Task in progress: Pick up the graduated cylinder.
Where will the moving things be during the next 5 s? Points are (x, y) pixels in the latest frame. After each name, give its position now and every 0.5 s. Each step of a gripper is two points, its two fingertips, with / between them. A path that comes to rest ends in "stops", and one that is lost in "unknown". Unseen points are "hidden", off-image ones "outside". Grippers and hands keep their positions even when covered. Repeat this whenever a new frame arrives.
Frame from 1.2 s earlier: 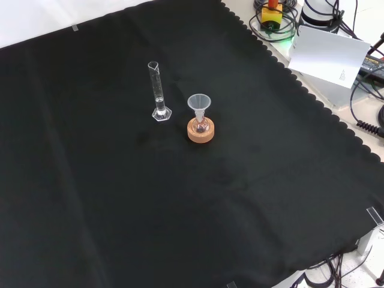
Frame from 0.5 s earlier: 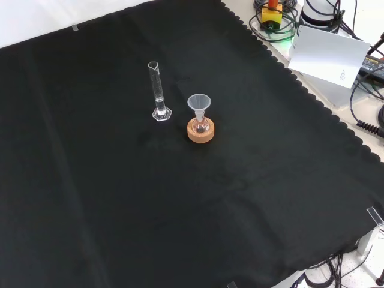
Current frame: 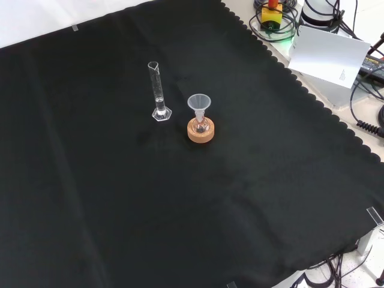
white and black robot gripper: outside outside (136, 18)/(167, 26) (135, 27)/(168, 35) (138, 39)/(170, 45) (135, 29)/(166, 37) (136, 32)/(166, 40) (142, 53)/(172, 58) (148, 73)/(178, 76) (145, 81)/(174, 81) (145, 89)/(173, 88)

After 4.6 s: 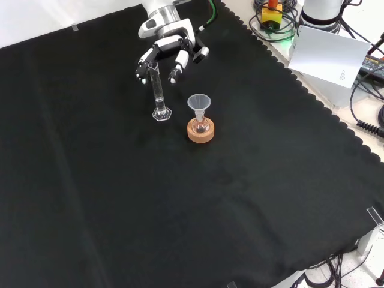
glass graduated cylinder: (158, 92) (158, 92) (158, 92) (158, 92) (158, 92) (158, 92) (159, 91) (161, 91) (158, 86) (156, 79) (158, 70)
white and black robot gripper: (144, 82)/(173, 82) (146, 91)/(173, 89) (147, 93)/(172, 91) (147, 94)/(171, 91) (149, 97)/(170, 93) (150, 98)/(170, 95) (151, 98)/(169, 94) (153, 99)/(168, 95) (151, 96)/(165, 91) (149, 90)/(164, 86) (152, 79)/(167, 76)

